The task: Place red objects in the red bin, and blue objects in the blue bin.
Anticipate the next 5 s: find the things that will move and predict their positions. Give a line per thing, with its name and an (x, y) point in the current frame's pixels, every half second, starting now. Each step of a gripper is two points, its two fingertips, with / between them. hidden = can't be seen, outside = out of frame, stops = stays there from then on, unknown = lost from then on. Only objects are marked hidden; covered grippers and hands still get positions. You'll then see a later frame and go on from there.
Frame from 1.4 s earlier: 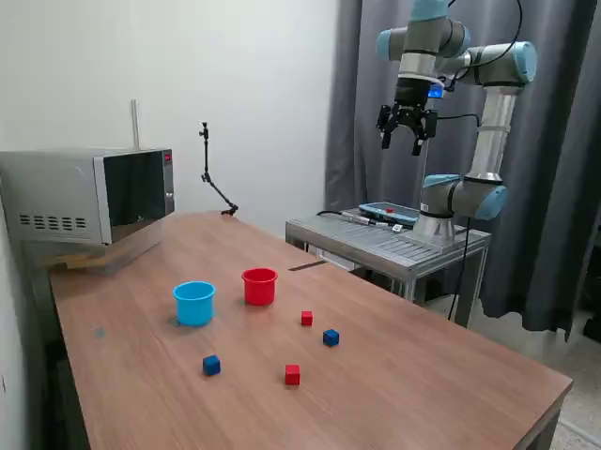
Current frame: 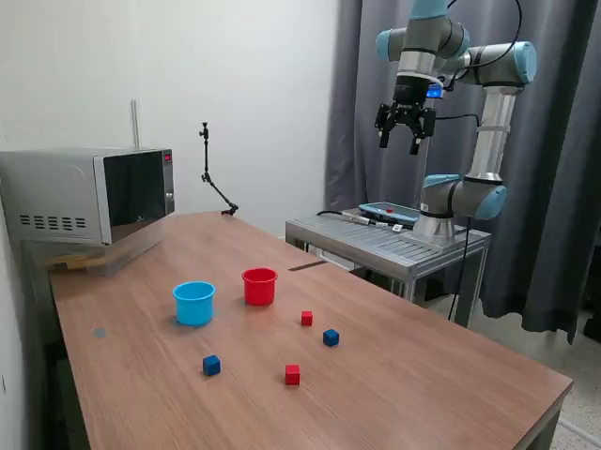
black two-finger gripper: (383, 146)/(413, 153) (374, 149)/(404, 156) (366, 151)/(394, 158) (354, 154)/(383, 162) (331, 162)/(361, 170) (310, 174)/(341, 182) (292, 196)/(323, 205) (272, 221)/(302, 232) (252, 247)/(282, 258) (231, 270)/(258, 283) (218, 299)/(242, 314)

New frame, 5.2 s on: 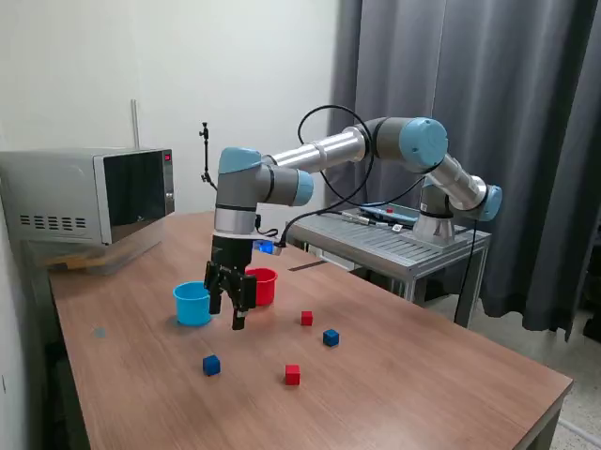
blue cube: (211, 366) (211, 366) (211, 366) (211, 366) (211, 366) (211, 366) (211, 366) (211, 366) (211, 365) (209, 364) (209, 339)
black two-finger gripper: (214, 312)/(238, 328) (211, 324)/(234, 341) (207, 337)/(230, 354) (203, 345)/(227, 363) (199, 348)/(222, 367) (197, 351)/(220, 370) (195, 352)/(219, 372) (195, 352)/(218, 372) (200, 363)/(213, 372) (202, 365)/(211, 372) (204, 341)/(212, 348)

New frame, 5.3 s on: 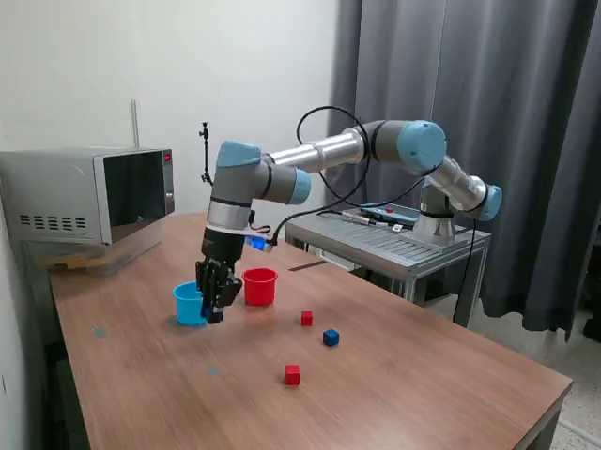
blue cube: (211, 312) (206, 286) (200, 279) (197, 274) (200, 278) hidden hidden hidden hidden hidden hidden
black two-finger gripper: (207, 315)/(215, 322) (202, 288)/(208, 294) (197, 281)/(202, 287) (194, 275)/(198, 281) (197, 278)/(201, 284) (194, 268)/(198, 281) (202, 263)/(210, 281) (225, 265)/(244, 284) (263, 285)/(291, 304) (310, 315)/(345, 334) (313, 309)/(345, 328)

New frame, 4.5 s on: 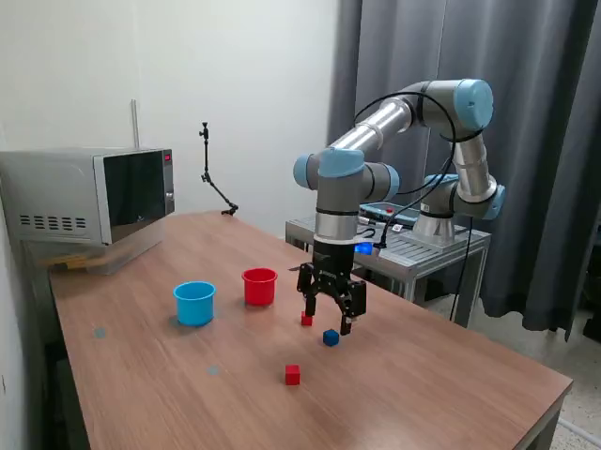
black two-finger gripper: (310, 315)/(345, 334) (313, 309)/(345, 328) (316, 303)/(345, 323) (317, 301)/(344, 320) (317, 303)/(345, 322) (322, 308)/(350, 326) (324, 314)/(352, 331) (326, 321)/(355, 338) (325, 324)/(354, 341) (322, 325)/(350, 342) (320, 326)/(349, 342)

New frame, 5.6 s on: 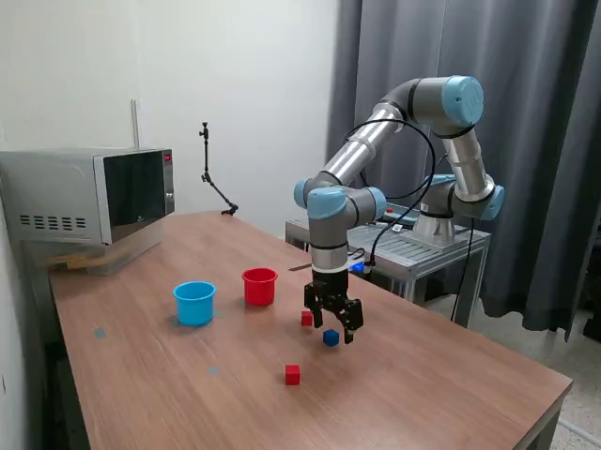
blue cube: (331, 337) (331, 337) (331, 337) (332, 338) (333, 339) (331, 337) (310, 320) (274, 292) (241, 269) (219, 265) (212, 272)
black two-finger gripper: (318, 326)/(348, 342) (318, 326)/(348, 342) (319, 328)/(350, 344) (324, 333)/(346, 344) (329, 337)/(342, 344) (327, 336)/(337, 341) (306, 320)/(315, 325) (271, 293)/(278, 298) (238, 270)/(244, 275) (217, 266)/(221, 271) (210, 273)/(214, 278)

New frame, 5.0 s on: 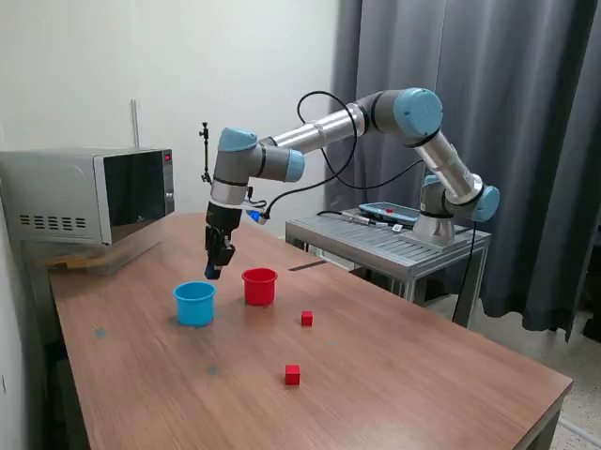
blue cube: (212, 272) (202, 278) (198, 278) (197, 279) hidden hidden hidden hidden hidden hidden hidden
black two-finger gripper: (210, 273)/(214, 278) (199, 279)/(204, 285) (196, 279)/(200, 284) (195, 278)/(199, 287) (195, 274)/(201, 288) (195, 266)/(202, 285) (206, 248)/(217, 267) (237, 259)/(258, 279) (267, 277)/(295, 295) (296, 299)/(327, 317) (307, 316)/(333, 337)

